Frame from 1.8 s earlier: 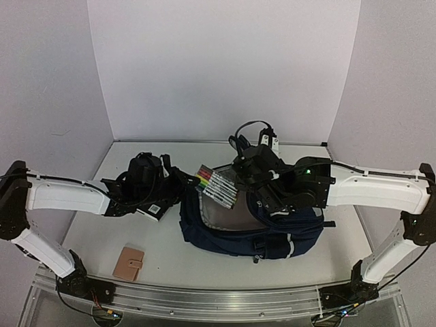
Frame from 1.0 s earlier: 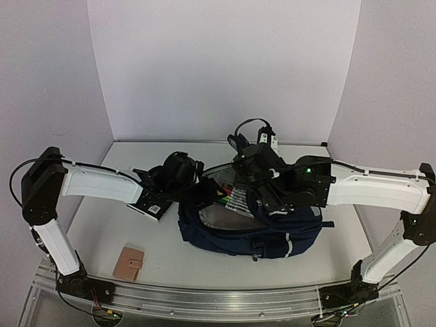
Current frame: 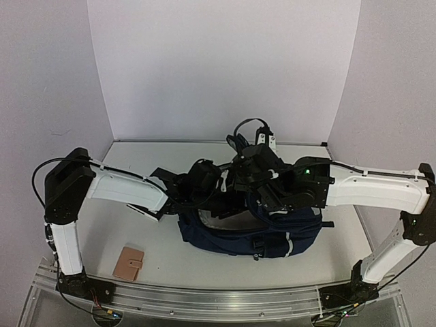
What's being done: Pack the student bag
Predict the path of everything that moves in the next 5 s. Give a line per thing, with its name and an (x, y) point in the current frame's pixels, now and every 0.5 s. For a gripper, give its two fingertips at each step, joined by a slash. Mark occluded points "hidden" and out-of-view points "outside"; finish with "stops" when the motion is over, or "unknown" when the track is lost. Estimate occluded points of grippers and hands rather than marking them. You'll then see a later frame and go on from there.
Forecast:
navy blue backpack: (250, 212) (252, 212) (254, 212) (255, 213) (259, 211) (263, 210) (264, 209) (265, 209) (266, 209) (269, 209) (273, 208)
large black book with barcode: (157, 194) (157, 194) (157, 194) (157, 194) (161, 196) (166, 197) (167, 198) (166, 198) (164, 198) (163, 201) (164, 205)
left gripper: (251, 202)/(245, 211) (170, 181)/(155, 192) (145, 180)/(128, 191) (147, 180)/(134, 189) (147, 184)/(136, 193) (147, 189)/(138, 198) (149, 199)/(143, 207) (148, 203)/(144, 210) (147, 205)/(143, 210) (146, 209)/(143, 213) (146, 213)/(143, 216)
right gripper: (236, 181)/(239, 183) (240, 194)/(243, 197) (203, 184)/(206, 197) (157, 196)/(160, 212) (165, 195)/(167, 209) (176, 192)/(178, 204) (176, 192)/(177, 203) (176, 194)/(179, 204) (178, 197)/(183, 205) (180, 202)/(185, 208) (182, 206)/(186, 211)

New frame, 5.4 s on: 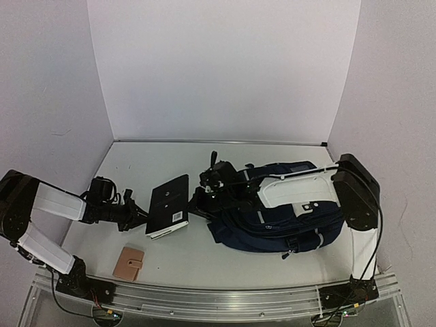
large black book with barcode: (168, 206) (189, 220) (189, 229) (182, 230) (181, 230) (183, 229) (183, 228) (181, 223) (191, 242) (187, 245) (186, 246)
left gripper: (152, 217)/(149, 220) (184, 218)/(180, 224) (198, 216)/(190, 224) (187, 199)/(172, 213) (170, 217)/(159, 230) (165, 225)/(160, 233) (167, 221)/(164, 226) (170, 220)/(167, 224) (177, 225)/(172, 230) (180, 215)/(166, 227) (167, 226)/(156, 237)
right gripper: (186, 206)/(189, 211) (199, 212)/(203, 219) (211, 218)/(216, 229) (205, 240)/(208, 250) (197, 233)/(204, 242) (190, 232)/(199, 238) (194, 233)/(202, 240) (194, 228)/(198, 233) (180, 209)/(193, 223) (195, 233)/(206, 246) (203, 252)/(209, 263)

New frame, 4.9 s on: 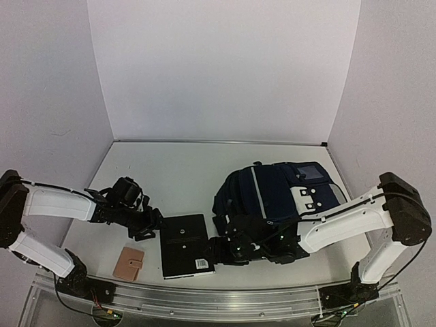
large black book with barcode: (186, 246) (187, 246) (189, 244) (190, 243) (190, 242) (190, 238) (190, 235) (189, 235) (188, 234) (190, 235) (196, 232)
left gripper: (167, 225)/(155, 236) (169, 226)/(160, 237) (172, 223)/(165, 235) (174, 224)/(168, 235) (176, 228)/(172, 234) (177, 223)/(175, 227) (175, 221)/(172, 225) (174, 222)/(171, 225) (173, 221)/(170, 225) (171, 219)/(165, 230) (168, 218)/(158, 232)
right gripper: (203, 251)/(209, 262) (200, 256)/(207, 265) (200, 260)/(207, 267) (200, 261)/(207, 267) (203, 253)/(211, 262) (207, 240)/(216, 254) (209, 239)/(217, 253) (206, 245)/(215, 253) (207, 243)/(214, 250) (209, 240)/(216, 248) (214, 236)/(221, 244)

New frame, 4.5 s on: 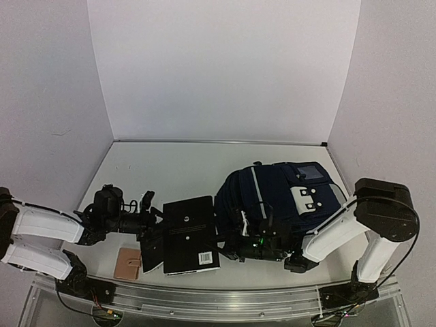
navy blue backpack: (280, 206) (281, 206) (281, 206) (281, 206) (281, 206) (281, 206) (281, 206) (287, 204) (292, 202) stops
large black book with barcode: (190, 236) (196, 232) (200, 224) (198, 192) (195, 199) (186, 209) (175, 214) (174, 216) stops
left gripper: (171, 219)/(166, 230) (168, 218)/(159, 231) (167, 214)/(155, 229) (172, 193)/(170, 204) (171, 193)/(169, 201) (165, 201)/(164, 205) (157, 207)/(156, 210) (156, 209)/(154, 212) (155, 209)/(153, 212) (152, 208)/(151, 211) (151, 209)/(150, 212)
right gripper: (209, 240)/(215, 249) (214, 236)/(220, 244) (217, 228)/(225, 236) (218, 202)/(224, 210) (222, 200)/(228, 209) (228, 189)/(235, 204) (222, 214)/(232, 222) (230, 209)/(240, 217) (235, 204)/(245, 210) (234, 202)/(245, 204) (243, 202)/(253, 203)

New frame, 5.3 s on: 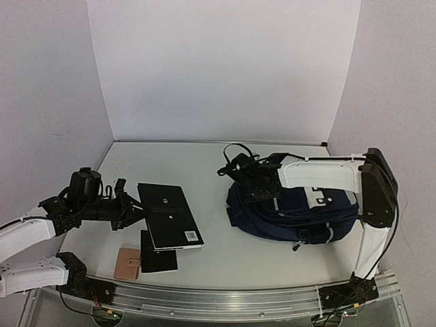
navy blue backpack: (292, 202) (292, 202) (287, 202) (262, 202) (248, 205) stops
large black book with barcode: (170, 217) (170, 219) (176, 217) (189, 203) (219, 194) (238, 190) hidden (263, 195) stops
left gripper: (151, 210)/(149, 213) (152, 212)/(151, 215) (157, 210)/(156, 213) (168, 196)/(167, 199) (199, 186)/(198, 189) (223, 183)/(221, 185) (233, 181)/(231, 186) (214, 179)/(208, 194) (164, 216)/(145, 229) (146, 236)/(135, 245) (151, 235)/(144, 242)
right gripper: (246, 201)/(254, 202) (248, 202)/(253, 202) (250, 183)/(254, 183) (241, 169)/(244, 171) (232, 171)/(236, 173) (230, 172)/(233, 174) (231, 177)/(234, 179) stops

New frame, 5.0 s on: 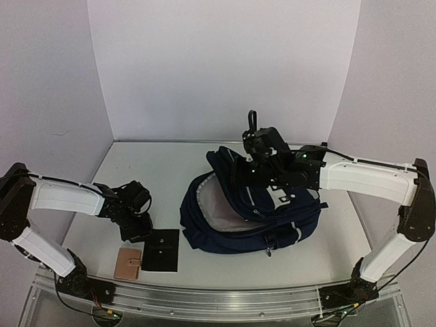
small black booklet: (161, 250) (164, 250) (166, 238) (171, 223) (189, 205) (206, 204) (222, 200) (239, 197) (249, 196) hidden hidden
left gripper: (151, 235)/(144, 242) (151, 233)/(147, 238) (157, 217)/(155, 220) (166, 200)/(165, 202) (178, 183)/(177, 185) (198, 182)/(196, 185) (214, 181)/(212, 186) (231, 180)/(228, 186) (235, 177)/(229, 186) (218, 172)/(205, 183) (201, 167)/(180, 180)
right gripper: (231, 179)/(234, 181) (231, 179)/(234, 181) (233, 178)/(237, 180) (234, 178)/(238, 180) (235, 177)/(238, 179) (236, 176)/(240, 178) (237, 176)/(241, 178) (238, 176)/(242, 178) (247, 177)/(252, 181) (270, 180)/(279, 188) (293, 183)/(306, 195)

